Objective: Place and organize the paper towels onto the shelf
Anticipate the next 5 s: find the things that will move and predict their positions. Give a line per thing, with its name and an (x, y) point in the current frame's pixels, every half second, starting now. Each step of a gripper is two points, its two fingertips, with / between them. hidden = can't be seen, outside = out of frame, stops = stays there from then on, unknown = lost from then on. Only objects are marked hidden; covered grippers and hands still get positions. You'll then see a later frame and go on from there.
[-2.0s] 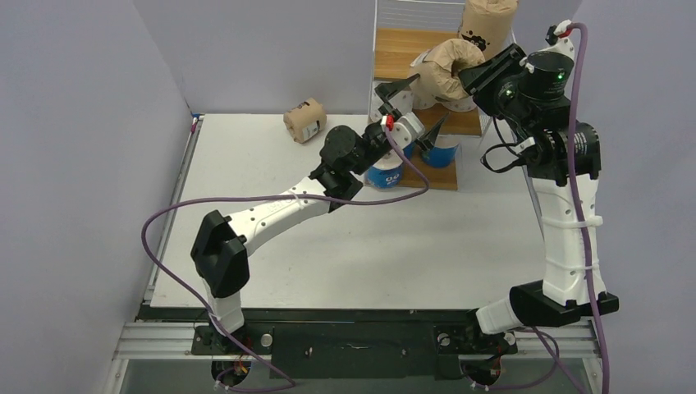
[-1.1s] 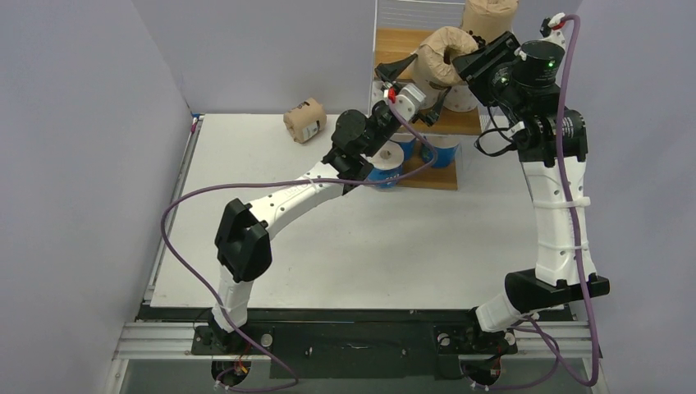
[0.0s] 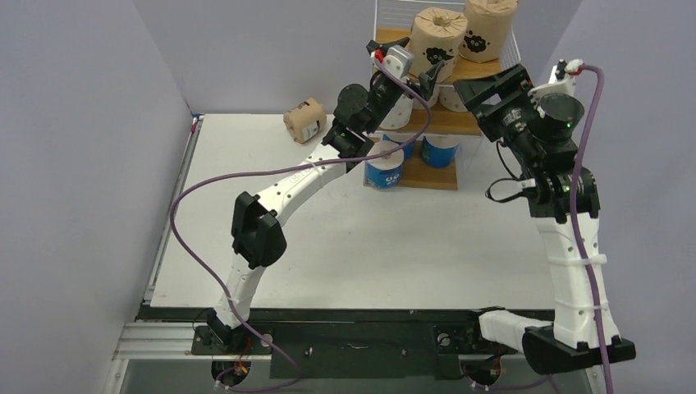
brown-wrapped paper roll with black print: (436, 45) (436, 40) (437, 41) (437, 41) (437, 41) (437, 41) (436, 35) (434, 26) stops
robot's left gripper: (411, 37)/(442, 57) (411, 39)/(442, 57) (418, 50)/(451, 77) (317, 89)/(356, 106) (283, 155)/(316, 158) (266, 188)/(296, 188) (258, 200)/(287, 199) stops
robot's right gripper: (458, 82)/(469, 101) (463, 121)/(475, 134) (472, 118)/(487, 131) (446, 92)/(453, 96) (448, 75)/(452, 78) (435, 63)/(451, 73) (429, 47)/(446, 57) (424, 47)/(439, 56) (433, 44)/(448, 53) (439, 43)/(454, 54) (427, 41)/(448, 54)

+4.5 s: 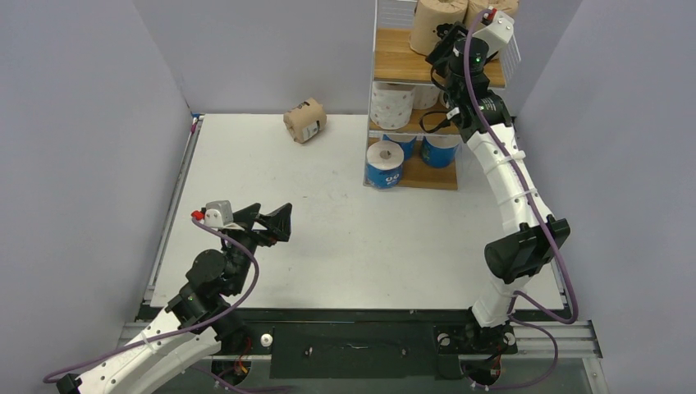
brown-wrapped paper roll with white label: (304, 120) (304, 120) (304, 120) (304, 120) (304, 120) (305, 120) (306, 120) (307, 120) (306, 123) (297, 132) (307, 165)
robot's left gripper: (262, 203)/(291, 203) (261, 204)/(290, 203) (269, 202)/(295, 197) (271, 190)/(292, 174) (276, 158)/(288, 136) (283, 137)/(289, 116) (289, 129)/(293, 110) (295, 121)/(299, 104) (299, 121)/(301, 115) (291, 131)/(292, 126) (307, 161)/(314, 159)
robot's right gripper: (440, 43)/(455, 54) (426, 40)/(447, 53) (443, 82)/(463, 91) (430, 198)/(449, 200) (415, 223)/(431, 226) (412, 224)/(429, 228) (415, 225)/(431, 230) (416, 225)/(433, 230) (420, 225)/(436, 231) (422, 222)/(438, 228) (426, 215)/(442, 219)

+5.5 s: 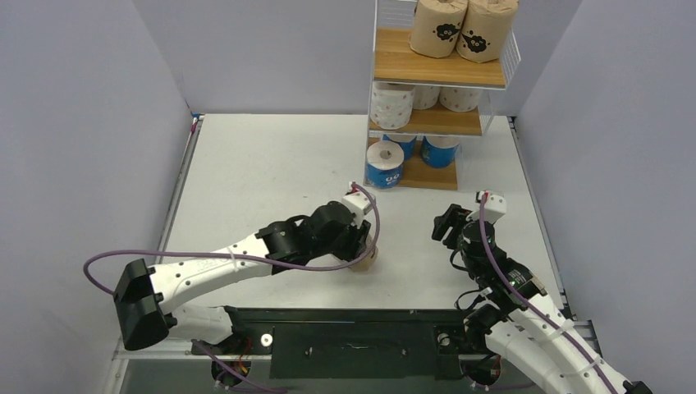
robot's left gripper: (358, 241)/(366, 247) (372, 242)/(380, 249) (371, 239)/(384, 251) (346, 216)/(375, 234) (302, 228)/(332, 234) (300, 231)/(329, 234) (301, 233)/(330, 236) (301, 234)/(330, 237) (300, 236)/(328, 238) (300, 234)/(327, 235) (294, 232)/(318, 232)
robot's right gripper: (435, 218)/(453, 223) (442, 222)/(465, 231) (439, 223)/(463, 234) (416, 221)/(441, 229) (373, 227)/(381, 227) (363, 236)/(368, 237) (369, 240)/(374, 241) (356, 254)/(360, 254) (352, 253)/(355, 253) (367, 213)/(383, 213) (375, 239)/(398, 238)

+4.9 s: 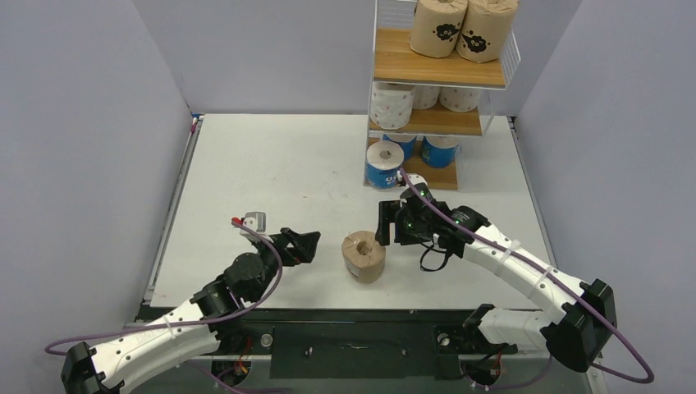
brown-wrapped paper roll with white label: (363, 257) (363, 257) (363, 257) (363, 258) (383, 221) (427, 150) (440, 101) (435, 77) (429, 61) (425, 56) (423, 54)
robot's left gripper: (295, 233)/(319, 232) (292, 236)/(314, 235) (292, 236)/(313, 235) (293, 237)/(314, 236) (290, 219)/(315, 218) (316, 145)/(347, 146) (348, 110)/(380, 134) (380, 95)/(409, 128) (389, 87)/(418, 120) (392, 73)/(424, 102) (394, 64)/(428, 91)
robot's right gripper: (376, 238)/(399, 236) (371, 244)/(391, 242) (366, 249)/(382, 246) (367, 252)/(377, 250) (389, 220)/(397, 219) (438, 148)/(448, 150) (450, 102)/(459, 107) (449, 80)/(456, 86) (441, 65)/(447, 72) (438, 59)/(444, 66) (437, 52)/(445, 62)

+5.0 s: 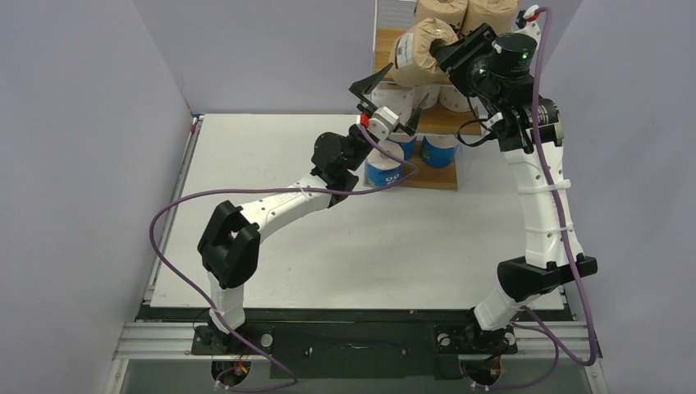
brown-wrapped paper roll with white label: (423, 53) (421, 55) (419, 56) (412, 55) (410, 52) (408, 49) stops
robot's left gripper: (394, 64)/(428, 91) (393, 60)/(427, 87) (393, 54)/(427, 80) (388, 47)/(423, 71) (383, 40)/(419, 62) (382, 37)/(418, 57) (382, 37)/(419, 59) (380, 34)/(416, 56) (378, 35)/(414, 57) (341, 35)/(385, 58) (320, 126)/(352, 132)
robot's right gripper: (437, 51)/(445, 62) (432, 46)/(445, 64) (434, 38)/(446, 57) (441, 34)/(453, 55) (456, 44)/(467, 65) (458, 86)/(470, 103) (458, 86)/(470, 102) (458, 89)/(470, 104) (457, 91)/(469, 106) (450, 94)/(462, 109) (431, 109)/(440, 113)

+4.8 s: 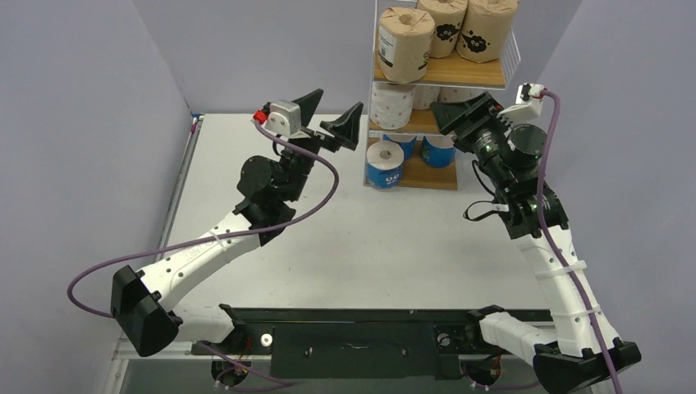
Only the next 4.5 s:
robot's left gripper: (323, 89)/(360, 100) (286, 170)/(314, 172) (260, 212)/(286, 211) (262, 217)/(288, 217) (262, 217)/(287, 217) (262, 217)/(287, 217) (265, 219)/(290, 219) (263, 220)/(289, 220) stops
robot's right gripper: (433, 104)/(446, 114) (427, 86)/(428, 86) (402, 80)/(402, 80) (397, 68)/(397, 68) (393, 60)/(393, 60) (413, 59)/(416, 61) (423, 59)/(433, 64) (414, 57)/(424, 63) (407, 53)/(416, 58) (409, 51)/(418, 56)

